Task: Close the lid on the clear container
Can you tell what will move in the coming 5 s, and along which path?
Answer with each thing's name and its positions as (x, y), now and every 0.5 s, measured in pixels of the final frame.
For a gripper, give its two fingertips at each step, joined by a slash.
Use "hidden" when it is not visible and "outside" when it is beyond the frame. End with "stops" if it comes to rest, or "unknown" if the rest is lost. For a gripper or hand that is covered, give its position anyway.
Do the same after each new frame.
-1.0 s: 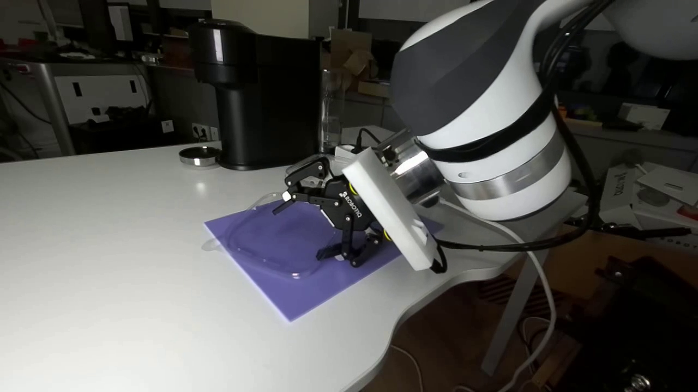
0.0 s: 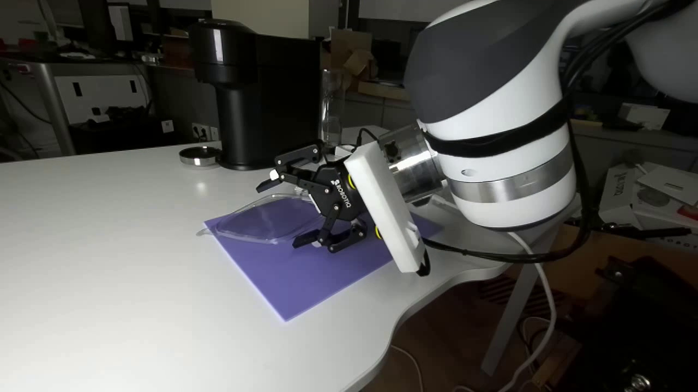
clear plastic lid: (275, 217) (279, 197) (292, 164) (301, 148) (306, 145) (307, 145) (306, 146) (311, 143) (320, 141) (327, 149) (333, 162)
gripper: (301, 242)/(269, 195) (305, 224)/(275, 174) (337, 196)/(309, 150) (338, 161)/(303, 113) (313, 116)/(274, 62) (309, 111)/(268, 62) (296, 122)/(252, 79) (313, 133)/(272, 96) (325, 122)/(288, 87) (329, 113)/(296, 80) (326, 142)/(296, 112)

